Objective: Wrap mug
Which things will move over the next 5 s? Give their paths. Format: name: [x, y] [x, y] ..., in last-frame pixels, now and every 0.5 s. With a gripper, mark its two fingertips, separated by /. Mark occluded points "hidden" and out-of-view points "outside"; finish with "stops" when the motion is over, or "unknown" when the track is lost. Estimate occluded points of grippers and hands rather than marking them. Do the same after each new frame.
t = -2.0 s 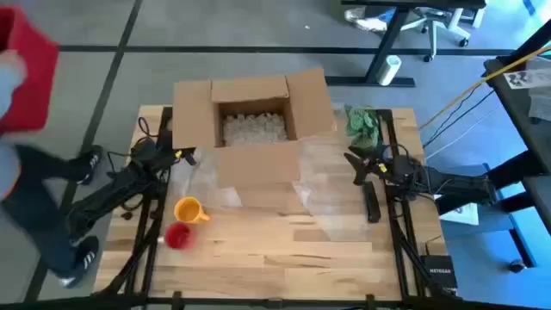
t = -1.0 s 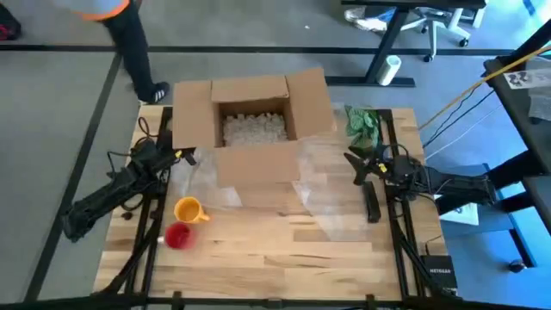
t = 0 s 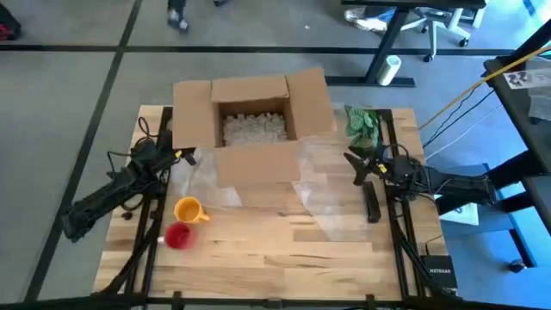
right gripper: [344, 153]/[349, 147] [344, 153]/[349, 147] [346, 151]/[350, 145] [351, 148]/[354, 143] [355, 145]/[358, 141] [354, 152]/[355, 149] [333, 178]/[334, 175] [354, 173]/[355, 171] [347, 178]/[348, 176] [332, 191]/[332, 187] [326, 202]/[326, 197]

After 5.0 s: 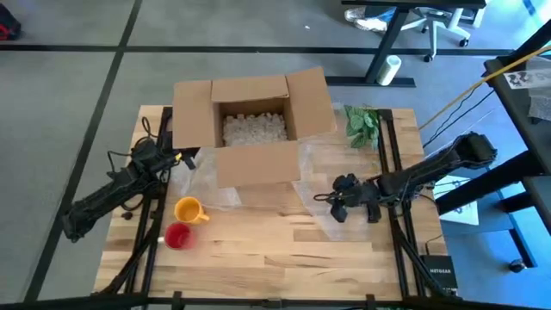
large bubble wrap sheet: [332, 179] [330, 181] [300, 205] [277, 217] [262, 224] stops
left gripper: [200, 144]/[201, 146] [201, 144]/[203, 146] [202, 144]/[204, 146] [206, 145]/[207, 147] [208, 146]/[209, 149] [209, 147]/[210, 151] [208, 158]/[208, 163] [205, 152]/[206, 156] [206, 164]/[206, 169] [208, 177]/[208, 183] [208, 188]/[208, 193]
right gripper: [326, 202]/[326, 197] [321, 206]/[321, 203] [279, 226]/[279, 223] [255, 222]/[256, 219] [241, 221]/[242, 214] [244, 221]/[244, 205] [251, 214]/[251, 200] [257, 204]/[256, 191] [263, 204]/[261, 189] [279, 204]/[280, 194] [290, 213]/[288, 202]

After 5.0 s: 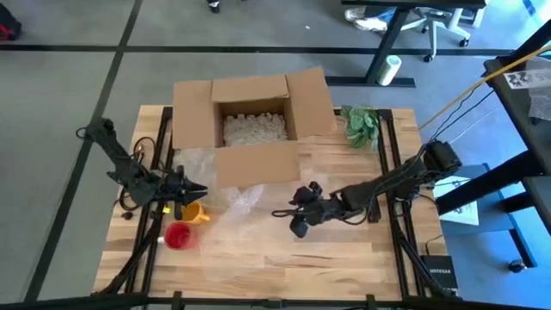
left gripper: [208, 188]/[208, 193] [205, 193]/[205, 199] [192, 201]/[191, 208] [184, 204]/[180, 212] [184, 206]/[176, 213] [186, 209]/[179, 216] [188, 211]/[180, 218] [187, 211]/[180, 218] [183, 214]/[177, 221] [187, 209]/[181, 215] [195, 206]/[189, 211]

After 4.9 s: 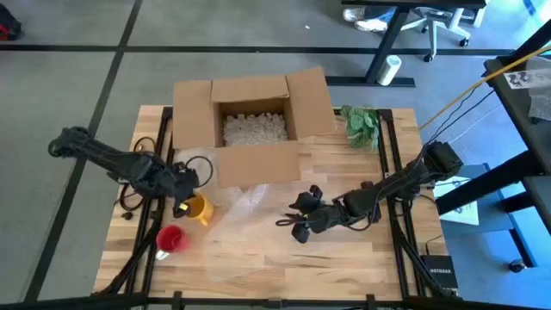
yellow mug: [198, 208] [202, 224] [220, 234] [246, 233] [258, 224] [267, 216] [270, 218] stops
left gripper: [194, 202]/[188, 208] [200, 219]/[193, 223] [218, 230]/[211, 234] [244, 229]/[237, 233] [256, 220]/[249, 225] [265, 213]/[258, 217] [268, 214]/[261, 219] [271, 213]/[259, 219] [276, 204]/[267, 213] [270, 218]/[267, 226] [246, 207]/[246, 214]
right gripper: [286, 215]/[288, 206] [286, 215]/[289, 206] [293, 215]/[297, 206] [302, 226]/[306, 218] [316, 239]/[318, 233] [319, 236]/[321, 230] [317, 239]/[318, 233] [316, 239]/[318, 233] [320, 237]/[322, 232] [329, 244]/[331, 239] [338, 254]/[339, 249]

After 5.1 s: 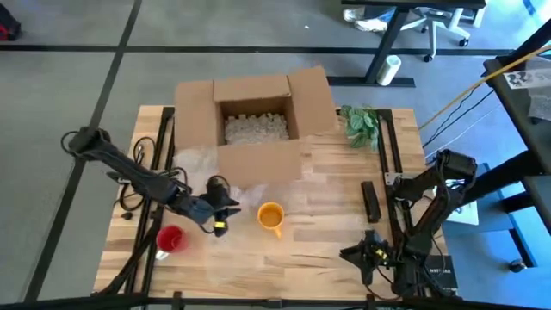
yellow mug: [271, 218] [271, 218] [271, 218] [271, 218] [271, 218] [271, 218] [271, 218] [271, 218] hidden hidden [290, 224]
large bubble wrap sheet: [263, 226] [263, 226] [263, 226] [263, 226] [265, 226] [263, 226] [256, 230] [253, 231] [255, 233] [261, 236] [266, 240]
left gripper: [240, 203]/[241, 210] [236, 206]/[238, 213] [232, 208]/[234, 215] [234, 209]/[235, 215] [234, 209]/[236, 216] [235, 210]/[236, 217] [234, 213]/[236, 219] [233, 216]/[234, 223] [231, 220]/[232, 227] [230, 222]/[230, 229] [229, 225]/[229, 232]
right gripper: [339, 256]/[340, 251] [346, 247]/[348, 241] [352, 239]/[356, 231] [342, 234]/[345, 228] [326, 230]/[327, 227] [299, 224]/[300, 222] [274, 219]/[275, 216] [265, 216]/[266, 214] [263, 216]/[264, 213] [267, 216]/[268, 213] [272, 217]/[273, 213]

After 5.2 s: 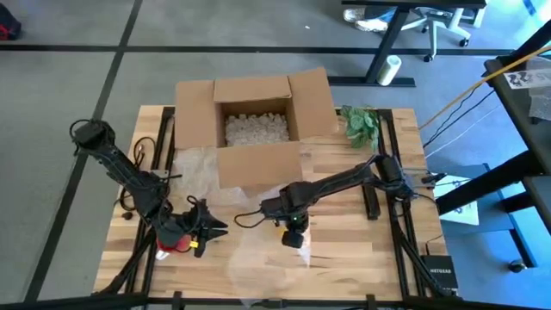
open cardboard box: [257, 127] [257, 127] [257, 127] [257, 127] [257, 127] [262, 127] [269, 128] [269, 128] [270, 128] [275, 124] [275, 124]
left gripper: [228, 226]/[228, 232] [228, 226]/[228, 232] [228, 226]/[228, 232] [229, 224]/[230, 231] [244, 206]/[245, 213] [258, 199]/[260, 206] [266, 209]/[268, 216] [259, 231]/[258, 237] [264, 205]/[265, 211] [263, 198]/[264, 204] [267, 198]/[268, 206]
right gripper: [274, 217]/[275, 214] [269, 225]/[269, 217] [270, 225]/[270, 215] [273, 223]/[273, 214] [274, 229]/[274, 219] [275, 231]/[275, 221] [275, 231]/[275, 221] [275, 231]/[275, 221] [275, 231]/[275, 221] [275, 231]/[275, 221] [274, 239]/[274, 229]

